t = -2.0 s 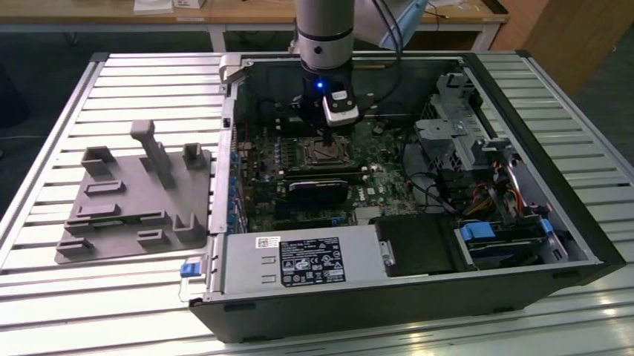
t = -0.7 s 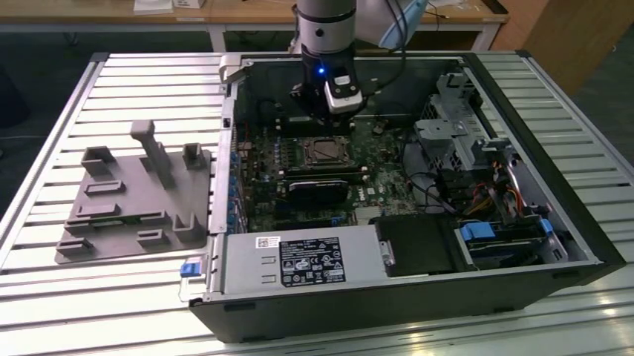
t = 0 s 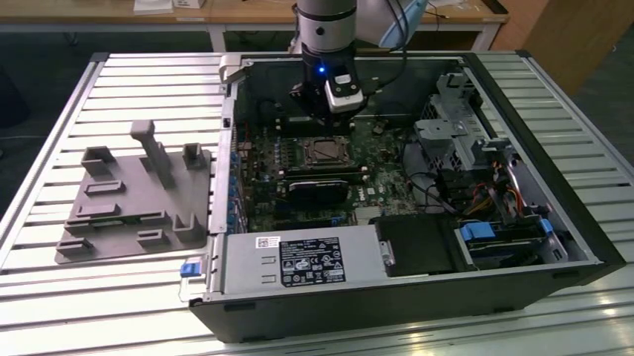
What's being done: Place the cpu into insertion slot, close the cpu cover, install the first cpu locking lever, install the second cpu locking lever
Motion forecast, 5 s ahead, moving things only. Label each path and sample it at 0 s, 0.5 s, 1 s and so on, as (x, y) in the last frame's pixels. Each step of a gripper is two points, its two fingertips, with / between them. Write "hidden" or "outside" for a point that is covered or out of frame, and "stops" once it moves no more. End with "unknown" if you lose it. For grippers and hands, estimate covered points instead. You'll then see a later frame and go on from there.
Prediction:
gripper: (330, 139)/(330, 139) (330, 141)/(330, 141) (330, 142)/(330, 142) (331, 142)/(330, 142) (331, 143)/(331, 143) (331, 143)/(331, 143) (331, 143)/(331, 143) (331, 144)/(331, 144) (331, 147)/(331, 147) (332, 150)/(332, 150) (333, 153)/(333, 153)

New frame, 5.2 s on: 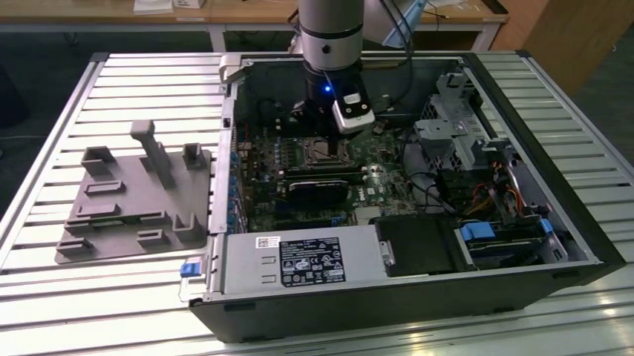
gripper: (333, 156)/(333, 156) (333, 159)/(333, 159) (330, 161)/(330, 161) (325, 161)/(325, 161) (321, 161)/(321, 161) (320, 162)/(320, 162) (320, 162)/(320, 162) (319, 162)/(319, 162) stops

